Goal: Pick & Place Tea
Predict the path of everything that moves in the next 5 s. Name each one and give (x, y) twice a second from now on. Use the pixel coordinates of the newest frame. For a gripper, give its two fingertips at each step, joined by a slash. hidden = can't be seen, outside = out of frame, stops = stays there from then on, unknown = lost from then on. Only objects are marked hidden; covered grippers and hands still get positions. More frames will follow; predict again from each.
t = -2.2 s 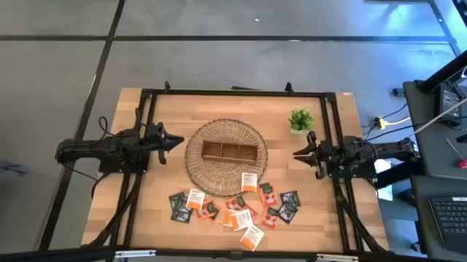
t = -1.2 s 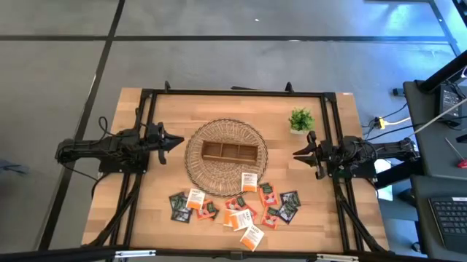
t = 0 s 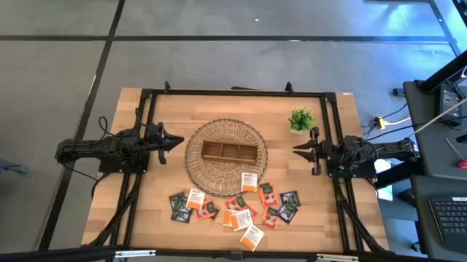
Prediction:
robot's left gripper: (184, 140)/(185, 140) (184, 140)/(185, 140) (182, 130)/(182, 130) (183, 132)/(183, 134) (184, 144)/(183, 145) (208, 164)/(208, 165) (234, 170)/(234, 171) (229, 186)/(229, 190) (181, 221)/(187, 221) (178, 216)/(184, 216) (178, 217)/(184, 217)
robot's right gripper: (293, 151)/(293, 147) (300, 126)/(300, 125) (299, 128)/(300, 126) (302, 122)/(304, 121) (303, 122)/(305, 120) (303, 121)/(305, 120) (302, 123)/(304, 121) stops

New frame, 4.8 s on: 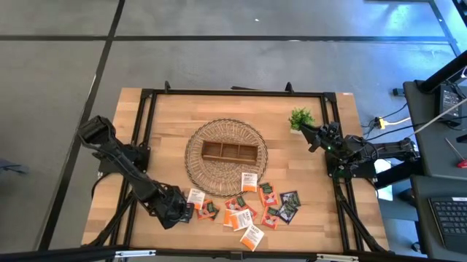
white and orange tea packet: (196, 199) (196, 199) (197, 199) (201, 199) (203, 199) (204, 199) (205, 200) stops
dark purple tea packet: (182, 213) (182, 213) hidden (186, 208) (187, 206) (188, 205) stops
dark purple tea packet: (184, 205) (184, 205) hidden (190, 198) (191, 198) (193, 199) (194, 199) stops
dark purple tea packet: (178, 202) (178, 202) (182, 199) (186, 196) hidden hidden hidden hidden hidden hidden hidden
robot's left gripper: (178, 217)/(185, 217) (176, 216)/(182, 216) (174, 210)/(181, 211) (182, 204)/(188, 204) (184, 202)/(190, 201) (188, 196)/(194, 196) (189, 198)/(195, 197) (192, 197)/(198, 197) stops
robot's right gripper: (300, 125)/(301, 123) (300, 125)/(301, 123) (300, 125)/(301, 123) (300, 125)/(301, 123) (300, 125)/(301, 124) (299, 127)/(300, 125) (297, 136)/(297, 132) (277, 145)/(279, 139) (242, 170)/(242, 163) (222, 199)/(220, 193) (212, 205)/(210, 200)

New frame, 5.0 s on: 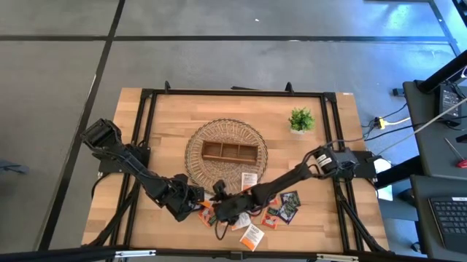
dark purple tea packet: (191, 205) (191, 205) (191, 205) (191, 207) (191, 209) (190, 212) (189, 216) (188, 217) (188, 218) (188, 220) (188, 222)
robot's left gripper: (194, 198)/(199, 198) (194, 199)/(199, 198) (194, 199)/(200, 199) (194, 200)/(200, 199) (192, 204)/(198, 203) (186, 212)/(192, 212) (192, 208)/(197, 207) (199, 201)/(204, 201) (197, 203)/(203, 203) stops

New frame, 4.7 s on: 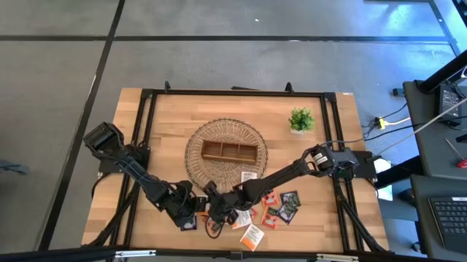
white and orange tea packet: (204, 206) (203, 207) (202, 208) (202, 209) (204, 203) (214, 181) (237, 157) (249, 154) (238, 171) (228, 180) (223, 178)
robot's left gripper: (197, 207)/(202, 207) (196, 208)/(201, 208) (196, 210)/(201, 210) (196, 209)/(201, 210) (197, 208)/(202, 209) (203, 193)/(206, 195) (218, 186)/(220, 187) (235, 151)/(234, 152) (230, 154)/(227, 155) (223, 161)/(219, 163) (220, 167)/(216, 168)
robot's right gripper: (211, 210)/(206, 203) (210, 205)/(207, 201) (206, 206)/(204, 202) (205, 205)/(205, 204) (205, 201)/(205, 201) (217, 179)/(217, 179) (244, 156)/(244, 156) (258, 154)/(258, 154) (245, 170)/(245, 170) (232, 181)/(232, 181) (227, 172)/(227, 172)

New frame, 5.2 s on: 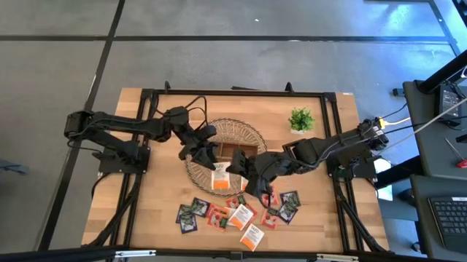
white and orange tea packet: (221, 176) (221, 176) (220, 175) (221, 172) (223, 158) (216, 142) stops
robot's left gripper: (219, 169)/(215, 170) (219, 169)/(215, 170) (218, 169)/(217, 169) (218, 167)/(218, 167) (219, 153)/(219, 153) (215, 140)/(215, 140) (211, 138)/(211, 138) (212, 139)/(212, 139) (212, 138)/(212, 139) stops
robot's right gripper: (227, 171)/(226, 171) (227, 170)/(226, 170) (227, 170)/(226, 170) (232, 172)/(230, 170) (255, 170)/(252, 165) stops

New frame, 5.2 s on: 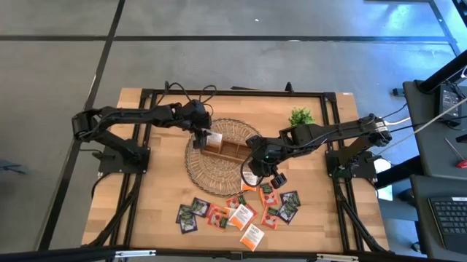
robot's left gripper: (211, 130)/(212, 135) (211, 131)/(212, 137) (222, 168)/(221, 174) (241, 186)/(240, 192) (262, 192)/(262, 198) (272, 190)/(273, 195) (289, 197)/(290, 202) (283, 197)/(284, 203) stops
robot's right gripper: (253, 173)/(251, 168) (253, 175)/(250, 171) (252, 182)/(251, 177) (260, 206)/(260, 202) (282, 198)/(283, 195) (296, 200)/(298, 198) (297, 198)/(300, 195) (295, 195)/(300, 191) (296, 202)/(302, 200) stops

